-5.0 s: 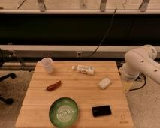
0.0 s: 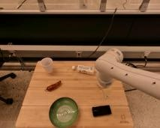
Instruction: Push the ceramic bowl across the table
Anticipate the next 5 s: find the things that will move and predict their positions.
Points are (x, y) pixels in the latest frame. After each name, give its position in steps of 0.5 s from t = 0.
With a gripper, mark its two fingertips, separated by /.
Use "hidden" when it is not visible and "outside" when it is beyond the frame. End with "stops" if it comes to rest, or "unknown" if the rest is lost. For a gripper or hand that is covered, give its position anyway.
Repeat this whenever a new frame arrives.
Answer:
robot's right gripper: (106, 98)/(98, 80) (104, 99)/(96, 81) (103, 99)/(94, 82) (102, 99)/(93, 82) (100, 100)/(91, 83) (99, 100)/(90, 83) (98, 100)/(88, 83) (97, 100)/(87, 84) (96, 100)/(85, 84) (95, 100)/(84, 84) (94, 101)/(83, 85)

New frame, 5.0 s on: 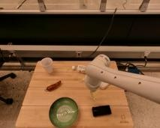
robot's right gripper: (94, 101)/(83, 85) (93, 101)/(82, 85) (92, 101)/(81, 86) (92, 102)/(80, 87) (90, 101)/(80, 90) (89, 101)/(81, 91) (85, 97)/(84, 95) (84, 99)/(83, 98) (83, 102)/(82, 101) (83, 104)/(83, 103) (84, 106)/(83, 105)

